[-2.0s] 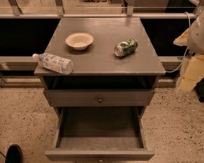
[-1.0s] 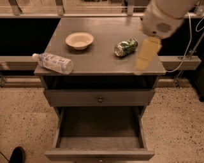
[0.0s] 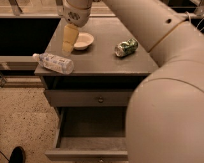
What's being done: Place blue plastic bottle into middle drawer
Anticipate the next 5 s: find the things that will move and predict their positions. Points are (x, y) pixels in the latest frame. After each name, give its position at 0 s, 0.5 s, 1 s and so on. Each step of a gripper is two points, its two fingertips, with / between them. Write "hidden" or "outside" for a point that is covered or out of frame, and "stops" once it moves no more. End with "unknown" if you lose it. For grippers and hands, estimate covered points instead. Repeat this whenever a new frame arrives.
clear plastic bottle with blue label: (54, 63) (54, 63) (54, 63) (54, 64) (52, 66) (54, 63) (58, 69) (62, 82) (66, 95) (77, 108) (89, 119)
robot gripper with yellow fingers: (66, 55)/(73, 25) (49, 60)/(64, 35) (36, 69)/(55, 43) (41, 74)/(54, 55) (47, 73)/(53, 61) (52, 71)/(57, 59) (59, 78)/(62, 64) (63, 91)/(64, 76) (68, 103)/(66, 88) (78, 117)/(74, 100) (88, 127)/(86, 110)

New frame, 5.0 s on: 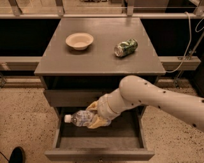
clear plastic bottle with blue label: (89, 119) (98, 119) (102, 119) (105, 121) (109, 125) (114, 131) (116, 133) (117, 131) (123, 128) (124, 128) (128, 128)
robot gripper with yellow fingers: (88, 127)/(86, 110) (97, 128)/(97, 111) (102, 128)/(101, 111) (105, 130)/(104, 113) (109, 134)/(108, 117) (113, 140)/(114, 123) (114, 142)/(117, 126) (116, 138)/(120, 123) (123, 137)/(127, 121) (124, 136)/(128, 121) (127, 136)/(131, 121)

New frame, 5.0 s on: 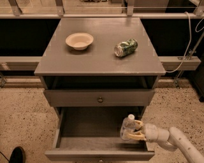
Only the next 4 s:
clear plastic bottle with blue label: (128, 128) (131, 129) (132, 130) (134, 131) (134, 133) (133, 135) (133, 136) (130, 136) (129, 136)
robot gripper with yellow fingers: (127, 136)/(131, 121) (130, 137)/(134, 122) (132, 138)/(136, 123) (134, 139)/(138, 124) (135, 142)/(137, 122) (136, 147)/(135, 118) (136, 149)/(134, 116) (134, 148)/(131, 115) (132, 148)/(129, 114)

